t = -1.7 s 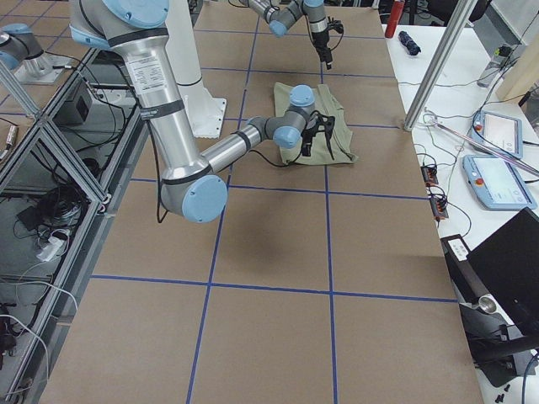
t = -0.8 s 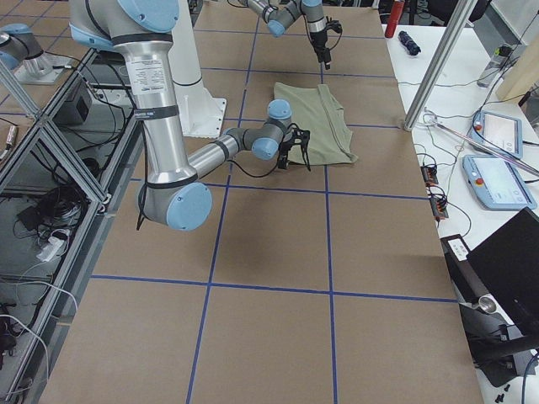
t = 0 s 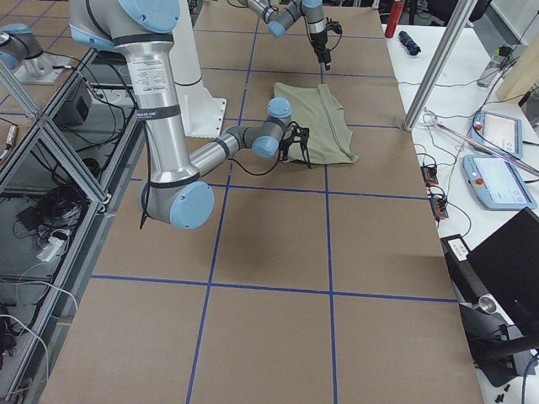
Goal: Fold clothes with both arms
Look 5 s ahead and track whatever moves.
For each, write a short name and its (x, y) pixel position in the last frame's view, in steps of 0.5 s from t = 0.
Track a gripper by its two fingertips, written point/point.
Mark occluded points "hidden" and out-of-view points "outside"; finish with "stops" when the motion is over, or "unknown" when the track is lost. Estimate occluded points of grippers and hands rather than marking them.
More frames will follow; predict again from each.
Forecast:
olive green shirt: (312, 125) (307, 129) (296, 135) (272, 147) (264, 151) (264, 151) (264, 151) (264, 151) (265, 150) (265, 150) (275, 142)
robot's left gripper: (320, 64)/(327, 71) (320, 64)/(327, 71) (320, 64)/(327, 71) (320, 64)/(327, 70) (312, 70)/(317, 76) (280, 84)/(286, 90) (257, 95)/(263, 102) (259, 101)/(266, 108) (261, 103)/(267, 109) (264, 106)/(265, 107) (284, 97)/(285, 97)
robot's right gripper: (286, 156)/(285, 161) (282, 157)/(281, 158) (250, 161)/(249, 162) (214, 163)/(213, 165) (221, 149)/(218, 161) (258, 131)/(253, 151) (274, 128)/(269, 149) stops

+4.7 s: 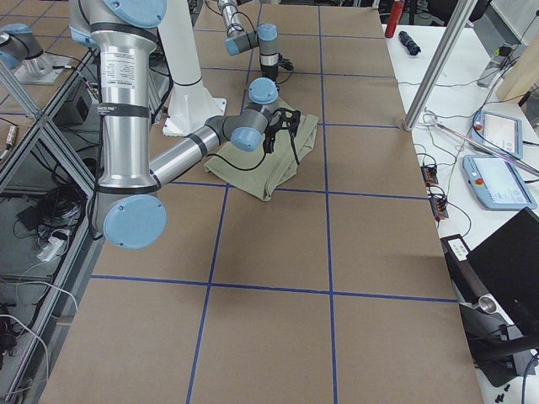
olive green shirt: (265, 150) (282, 137) (299, 123) (308, 121) (315, 121) (320, 121) stops
robot's left gripper: (270, 103)/(271, 104) (297, 90)/(298, 91) (326, 85)/(326, 85) (355, 92)/(356, 93) (363, 97)/(367, 99) (366, 85)/(374, 89) (349, 69)/(354, 74) (327, 65)/(329, 69) (321, 67)/(324, 71) stops
robot's right gripper: (277, 129)/(272, 150) (277, 129)/(272, 150) (279, 130)/(274, 151) (279, 129)/(274, 150) (281, 130)/(277, 150) (286, 127)/(281, 148) (286, 127)/(284, 146) (286, 118)/(287, 133) (277, 125)/(279, 138) (275, 131)/(278, 143) (276, 134)/(280, 146)

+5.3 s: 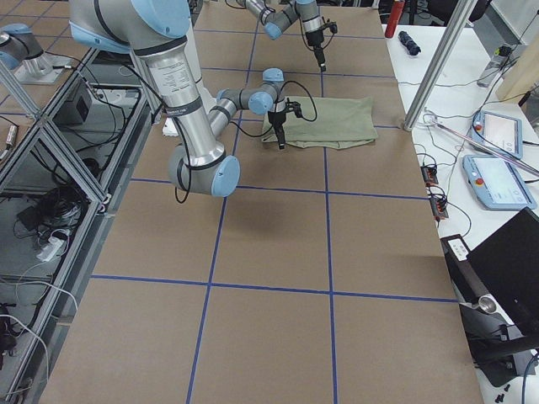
robot's right gripper: (278, 137)/(282, 148) (283, 146)/(287, 157) (292, 143)/(297, 155) (308, 129)/(313, 140) (304, 128)/(309, 139) (299, 134)/(305, 144) (300, 137)/(304, 148) (302, 140)/(307, 152) (302, 149)/(306, 161) (309, 138)/(314, 150) (319, 130)/(325, 141)

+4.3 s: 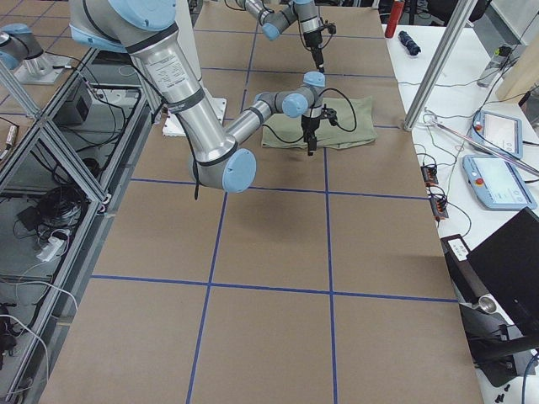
robot's right gripper: (304, 144)/(309, 156) (316, 130)/(321, 142) (322, 134)/(327, 145) (326, 140)/(331, 151) (331, 147)/(338, 158) (335, 146)/(341, 158) (341, 134)/(348, 145) (345, 134)/(353, 146) (345, 137)/(352, 149) (346, 139)/(354, 151) (352, 145)/(360, 157)

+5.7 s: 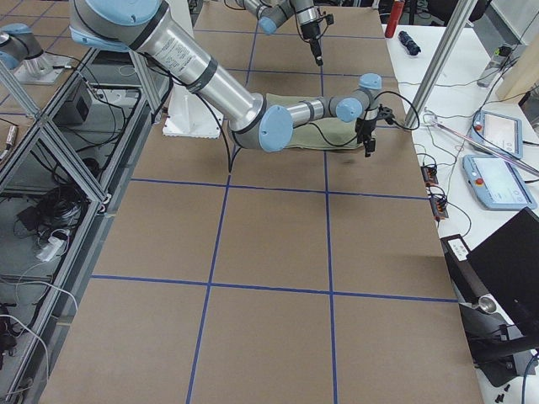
robot's left gripper: (318, 65)/(320, 67) (319, 65)/(321, 67) (319, 65)/(321, 67) (319, 65)/(320, 67) (319, 65)/(321, 67) (318, 66)/(321, 68) (305, 71)/(309, 74) (277, 80)/(284, 84) (260, 89)/(267, 96) (264, 93)/(270, 99) (267, 93)/(273, 99)
robot's right gripper: (359, 145)/(366, 157) (356, 136)/(364, 147) (355, 135)/(363, 145) (359, 139)/(367, 149) (369, 142)/(377, 153) (373, 140)/(381, 151) (360, 132)/(367, 145) (327, 130)/(331, 146) (313, 128)/(315, 144) stops

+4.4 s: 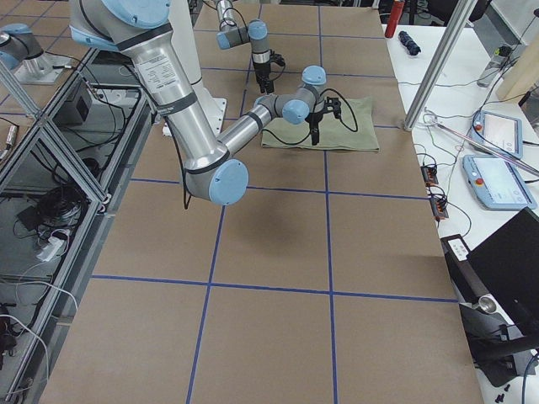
robot's right gripper: (311, 128)/(314, 144) (311, 129)/(314, 145) (311, 129)/(314, 145) (311, 129)/(314, 145) (311, 129)/(314, 145) (310, 128)/(313, 144) (295, 121)/(293, 137) (270, 125)/(263, 139) (268, 129)/(258, 141) (267, 130)/(257, 142) (265, 133)/(258, 142)

